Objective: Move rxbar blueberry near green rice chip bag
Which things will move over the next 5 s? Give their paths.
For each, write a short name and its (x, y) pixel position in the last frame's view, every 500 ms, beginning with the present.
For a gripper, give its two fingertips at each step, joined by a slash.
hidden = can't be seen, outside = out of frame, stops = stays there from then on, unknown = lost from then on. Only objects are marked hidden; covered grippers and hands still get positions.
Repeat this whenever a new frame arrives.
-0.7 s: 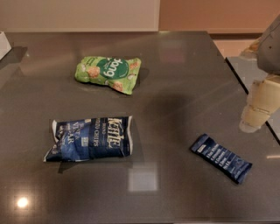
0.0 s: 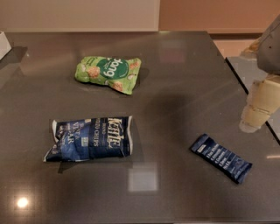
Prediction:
blue RXBAR blueberry bar: (221, 158) (221, 158) (221, 158) (221, 158) (221, 158) (220, 160) (219, 161) (218, 152) (215, 136) (201, 110) (184, 89)
robot gripper: (248, 129)/(242, 56) (240, 152)/(239, 79) (233, 174)/(237, 102) (227, 191)/(234, 119) (221, 196)/(231, 127) (217, 183)/(223, 141) (213, 169)/(215, 154) (213, 158)/(214, 147) (209, 142)/(210, 131) (197, 116)/(197, 107) (181, 95)/(182, 86)

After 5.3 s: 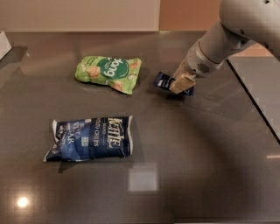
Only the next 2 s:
blue RXBAR blueberry bar: (174, 84) (163, 81) (154, 80) (152, 82) (152, 83)
robot gripper: (171, 90)/(172, 81) (160, 87)/(161, 78) (152, 84)/(153, 76) (151, 88)/(152, 74) (152, 96)/(155, 66)

